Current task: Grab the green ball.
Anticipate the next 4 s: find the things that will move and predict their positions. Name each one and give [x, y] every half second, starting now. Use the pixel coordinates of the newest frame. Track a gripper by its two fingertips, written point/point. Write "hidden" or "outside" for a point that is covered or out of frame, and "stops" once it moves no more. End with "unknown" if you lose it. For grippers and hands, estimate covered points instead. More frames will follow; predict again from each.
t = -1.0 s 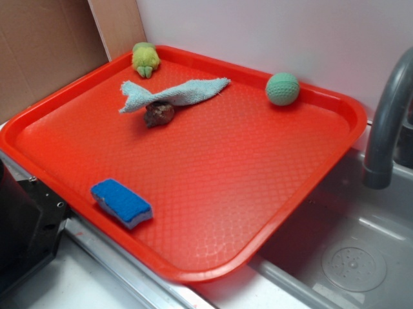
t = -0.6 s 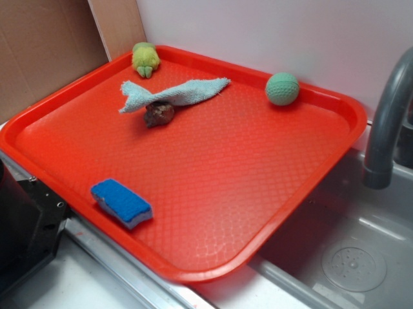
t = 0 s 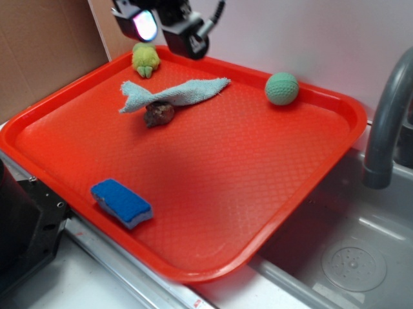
green dimpled ball: [282, 89] [282, 89] [284, 91] [286, 92] [288, 94] [265, 85] [187, 30] [132, 28] [68, 1]
robot's right gripper: [144, 35]/[185, 45] [157, 41]/[196, 53] [190, 59]/[231, 74] [240, 80]/[276, 95] [269, 93]/[301, 106] [271, 90]/[291, 99] [192, 40]/[212, 44] [139, 46]/[161, 48] [66, 14]/[89, 18]

